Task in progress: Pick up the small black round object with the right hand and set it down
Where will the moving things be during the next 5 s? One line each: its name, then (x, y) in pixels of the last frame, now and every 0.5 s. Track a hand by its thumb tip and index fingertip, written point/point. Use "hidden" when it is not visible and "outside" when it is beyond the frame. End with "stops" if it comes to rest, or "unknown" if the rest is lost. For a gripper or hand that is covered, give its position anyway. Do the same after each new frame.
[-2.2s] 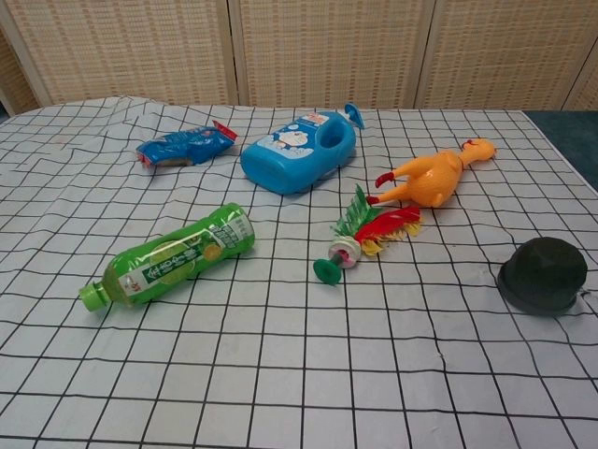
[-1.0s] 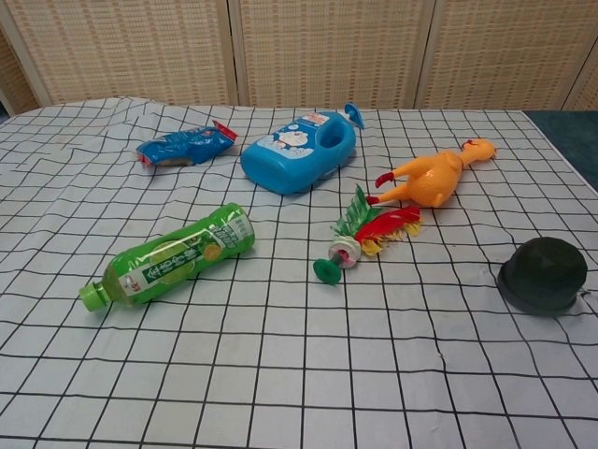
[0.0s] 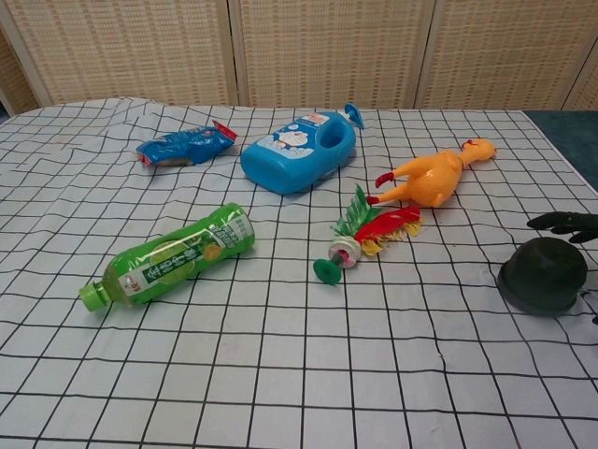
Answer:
black dice cup: (546, 273) (546, 273) (546, 272) (551, 270) (556, 254) (550, 184) (573, 171) (593, 173) (573, 145) (577, 182) (554, 169)
black round dice tray: (539, 285) (539, 285) (540, 285) (544, 285) (548, 268) (540, 198) (568, 183) (590, 182) (562, 155) (568, 195) (545, 185)
right robot hand: (593, 321)/(528, 224) (560, 314)/(498, 222) (548, 315)/(488, 230) (549, 313)/(497, 244) (548, 295)/(510, 241) (536, 229)/(504, 172) (565, 213)/(533, 159) (588, 211)/(556, 158) (555, 191)/(525, 130) (567, 223)/(536, 164) (541, 216)/(509, 156)

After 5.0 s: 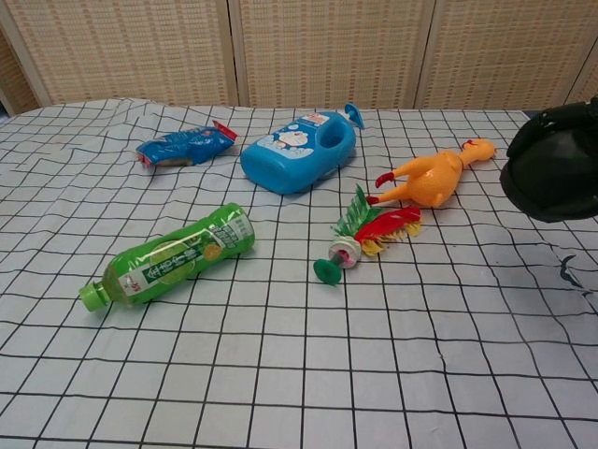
black dice cup: (554, 169) (576, 202) (570, 224) (559, 244) (568, 269) (566, 265) (566, 265) (566, 265) (566, 235) (593, 217) (590, 231)
black round dice tray: (545, 185) (570, 216) (564, 237) (553, 256) (564, 282) (561, 278) stops
right robot hand: (541, 216)/(509, 156) (568, 243)/(531, 194) (565, 264)/(524, 215) (556, 284)/(513, 232) (574, 307)/(523, 251) (582, 294)/(513, 213) (595, 272)/(521, 202) (581, 278)/(529, 224) (584, 245)/(548, 201) outside (596, 215)/(589, 166)

